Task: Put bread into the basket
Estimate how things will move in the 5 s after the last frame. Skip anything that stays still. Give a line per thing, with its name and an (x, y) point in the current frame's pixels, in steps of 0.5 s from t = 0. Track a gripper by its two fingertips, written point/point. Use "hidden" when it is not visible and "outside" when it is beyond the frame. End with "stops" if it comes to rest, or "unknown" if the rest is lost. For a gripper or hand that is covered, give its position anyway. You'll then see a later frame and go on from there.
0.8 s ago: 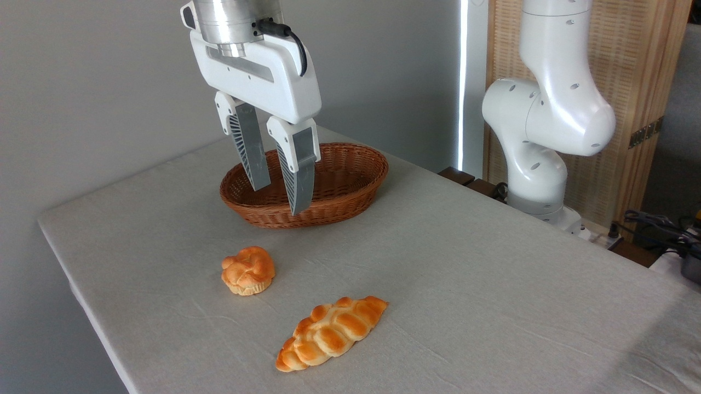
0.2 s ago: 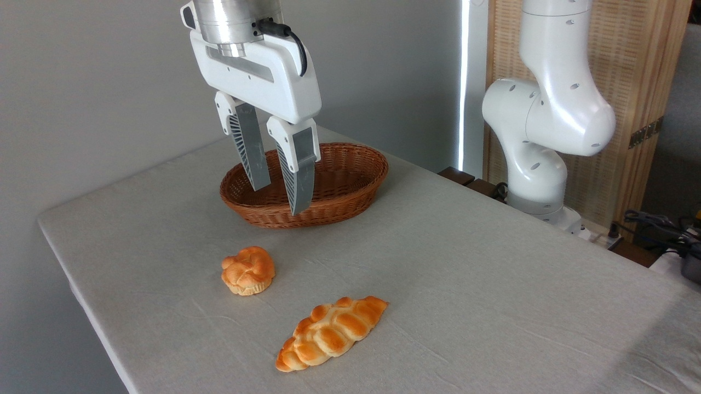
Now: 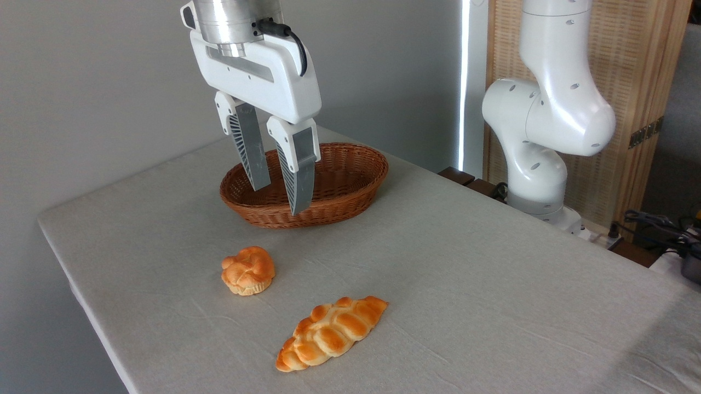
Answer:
round bread bun: (249, 270) (249, 270) (249, 270) (249, 270) (248, 270) (247, 270) (233, 257) (225, 225) (249, 155) (262, 180) (263, 187)
robot gripper: (257, 190)/(296, 216) (241, 189)/(274, 216) (233, 216)/(259, 244) (232, 242)/(251, 270) (242, 254)/(261, 283) (247, 261)/(259, 280) (234, 245)/(245, 261) (225, 211)/(236, 225) (249, 145)/(258, 155) (259, 172)/(268, 182) (257, 177)/(269, 191)

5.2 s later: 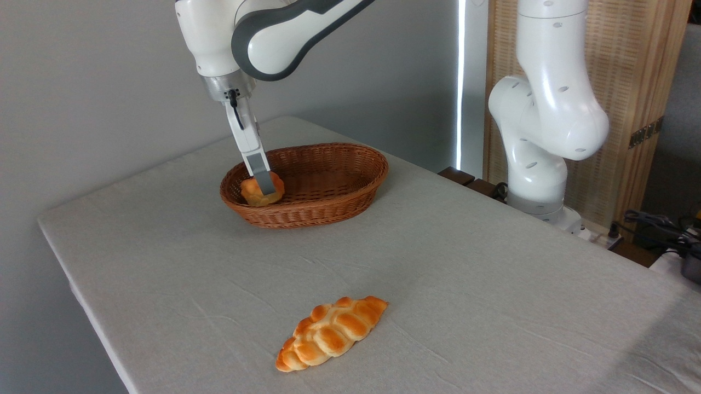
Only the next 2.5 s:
robot gripper: (255, 177)/(269, 194) (235, 154)/(248, 171) (239, 156)/(267, 182) (259, 158)/(288, 180) (264, 170)/(299, 192) (263, 172)/(296, 195)

